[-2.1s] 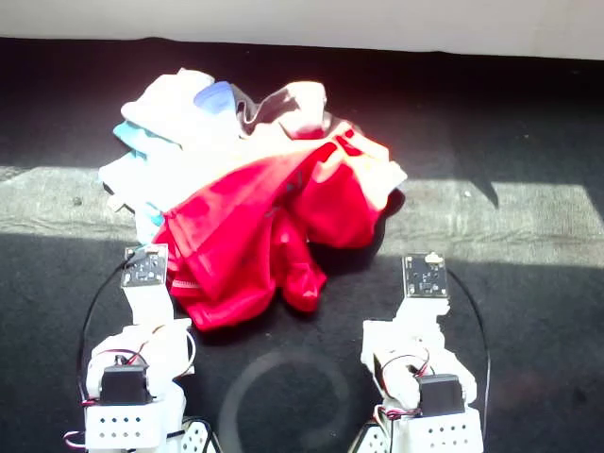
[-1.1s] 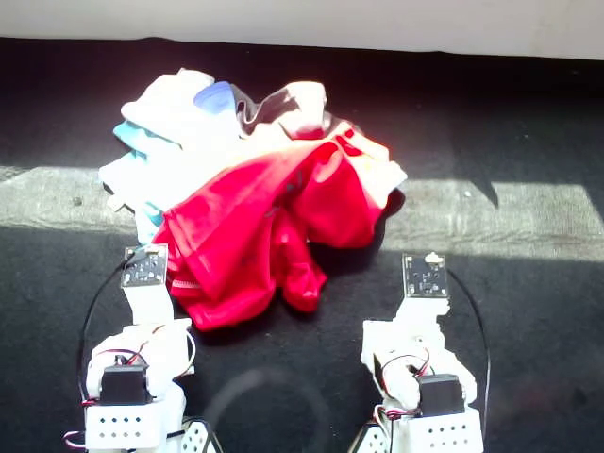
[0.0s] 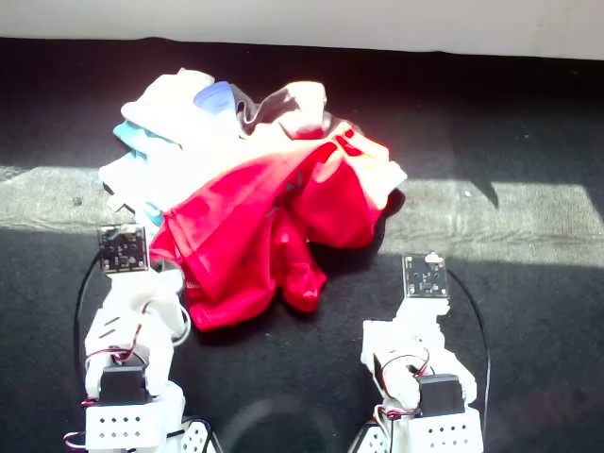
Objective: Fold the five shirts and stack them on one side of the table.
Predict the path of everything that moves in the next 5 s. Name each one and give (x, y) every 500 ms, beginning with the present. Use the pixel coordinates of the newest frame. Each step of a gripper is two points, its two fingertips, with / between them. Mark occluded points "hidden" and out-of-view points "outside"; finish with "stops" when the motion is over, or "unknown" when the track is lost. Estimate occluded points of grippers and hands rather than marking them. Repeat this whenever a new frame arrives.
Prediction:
red shirt: (272, 222) (272, 222) (272, 222) (253, 225) (111, 221) hidden hidden hidden (2, 298) (2, 298) hidden
white shirt: (184, 137) (184, 137) (184, 137) (177, 134) (117, 119) (36, 160) (13, 172) (12, 172) (12, 172) (12, 172) hidden
turquoise shirt: (166, 188) (166, 188) (166, 188) (165, 189) (159, 195) (150, 193) (148, 193) (148, 193) (148, 193) (121, 187) (52, 169)
blue shirt: (276, 181) (276, 181) (276, 181) (276, 181) (275, 181) (271, 183) (270, 183) (270, 183) (270, 184) (226, 189) (101, 208)
grey shirt: (290, 128) (290, 128) (290, 128) (289, 129) (286, 131) (283, 132) (282, 132) (282, 132) (282, 133) (276, 139) (265, 147)
left gripper: (148, 266)/(167, 261) (153, 224)/(195, 221) (200, 211)/(265, 220) (215, 197)/(255, 202) (59, 193)/(68, 191) outside outside outside (195, 181)/(267, 194) (150, 191)/(197, 196) (58, 193)/(67, 190)

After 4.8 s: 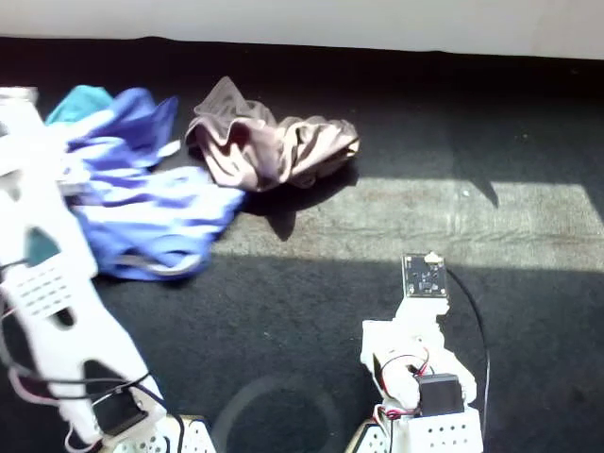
turquoise shirt: (68, 175) (22, 158) stops
blue shirt: (139, 193) (25, 238) (24, 245) stops
grey shirt: (267, 143) (260, 154) (252, 156) (252, 156) (252, 156) (252, 156) (250, 157) (219, 176) (180, 198) (172, 204) (172, 203)
left gripper: (58, 193)/(67, 190) outside outside (111, 156)/(174, 153) (211, 210)/(265, 228) (234, 216)/(270, 230) (206, 225)/(219, 230) (128, 242)/(136, 246) (39, 261)/(45, 264) (24, 272)/(30, 275) (25, 274)/(31, 277)
right gripper: (407, 326)/(398, 326) (407, 326)/(398, 326) (407, 326)/(398, 326) (398, 294)/(389, 292) (412, 264)/(404, 263) (431, 229)/(422, 228) (440, 245)/(430, 245) (402, 231)/(384, 232) (353, 205)/(326, 208) (313, 198)/(285, 204) (296, 185)/(285, 189)

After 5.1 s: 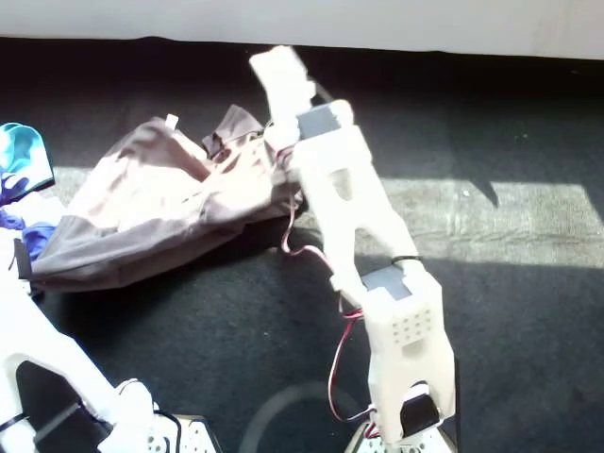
grey shirt: (172, 203) (237, 169) (278, 153) (277, 194) (266, 226) (262, 234) stops
left gripper: (25, 274)/(31, 277) (73, 200)/(79, 202) (86, 150)/(93, 152) (95, 184)/(102, 185) (121, 270)/(128, 272) (127, 293)/(135, 294) stops
right gripper: (294, 183)/(286, 186) (388, 117)/(379, 118) (450, 89)/(441, 89) (429, 154)/(419, 155) (384, 252)/(375, 255) (375, 269)/(354, 277) (367, 244)/(337, 259) (381, 241)/(350, 254) (381, 246)/(350, 259) (384, 243)/(356, 257) (388, 257)/(363, 271)

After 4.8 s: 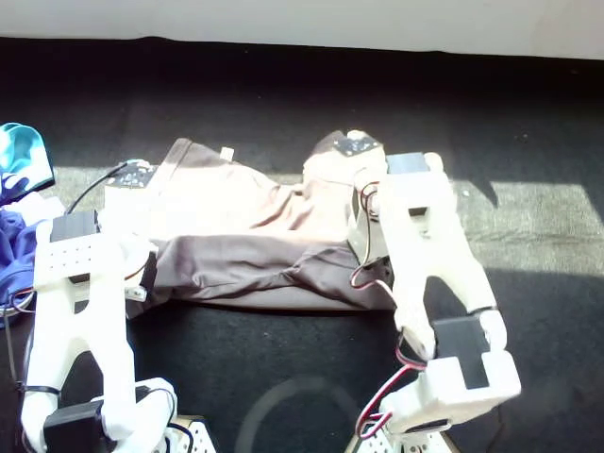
grey shirt: (262, 234) (264, 234) (266, 234) (266, 234) (266, 234) (266, 234) (266, 234) (268, 233) (278, 226) (288, 219) (269, 193)
left gripper: (127, 293)/(135, 294) (127, 293)/(135, 294) (127, 293)/(135, 294) (127, 293)/(135, 294) (127, 293)/(135, 294) (127, 293)/(135, 294) (127, 293)/(135, 294) (125, 284)/(133, 285) (116, 239)/(125, 240) (107, 193)/(116, 195) (27, 176)/(39, 180)
right gripper: (386, 256)/(361, 270) (393, 258)/(367, 272) (399, 260)/(373, 274) (396, 265)/(370, 277) (384, 284)/(369, 293) (380, 295)/(368, 303) (377, 305)/(366, 312) (380, 301)/(371, 306) (409, 239)/(400, 243) (438, 176)/(428, 179) (557, 94)/(545, 100)

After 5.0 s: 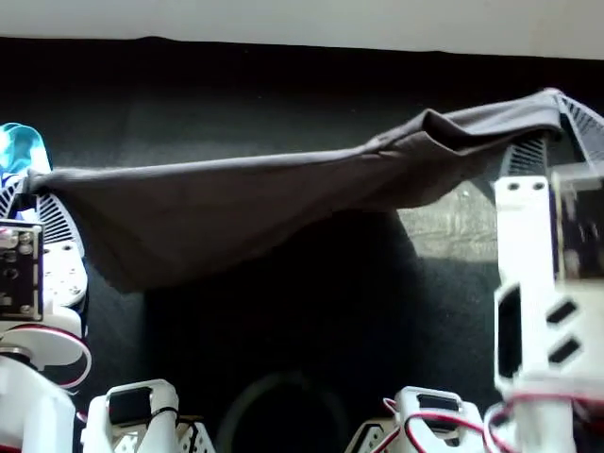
grey shirt: (269, 193) (304, 247) (308, 258) (311, 288) (315, 281) (309, 207) (299, 175) (298, 208) (300, 229) (305, 239) (312, 248)
left gripper: (27, 176)/(39, 180) (22, 180)/(34, 183) (36, 175)/(49, 178) (7, 223)/(18, 226) (21, 196)/(36, 200) (91, 119)/(102, 121) (118, 63)/(128, 65) (140, 121)/(148, 123) (139, 181)/(147, 184) (142, 225)/(150, 228) (148, 267)/(156, 270)
right gripper: (557, 94)/(545, 100) (602, 125)/(589, 129) (602, 163)/(593, 168) (602, 232)/(597, 242) (602, 170)/(594, 178) (531, 74)/(520, 77) (488, 28)/(479, 29) (441, 111)/(432, 112) (434, 166)/(424, 169) (435, 218)/(426, 221) (437, 273)/(427, 275)

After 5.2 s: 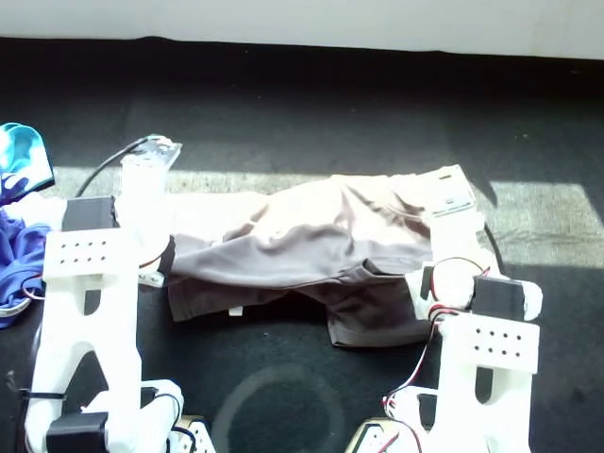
grey shirt: (313, 252) (310, 255) (310, 255) (308, 256) (307, 253) (306, 247) (306, 242) stops
left gripper: (153, 277)/(161, 280) (158, 310)/(167, 312) (154, 307)/(184, 312) (152, 252)/(181, 257) (151, 221)/(178, 225) (151, 205)/(175, 208) (151, 190)/(173, 192) (168, 188)/(188, 189) (150, 181)/(170, 181) (133, 173)/(154, 172) (129, 184)/(151, 182)
right gripper: (437, 289)/(428, 291) (443, 311)/(434, 315) (444, 311)/(430, 317) (448, 269)/(422, 279) (447, 239)/(418, 248) (445, 217)/(417, 222) (442, 194)/(416, 195) (402, 193)/(376, 195) (420, 182)/(394, 184) (450, 152)/(423, 153) (469, 136)/(441, 136)

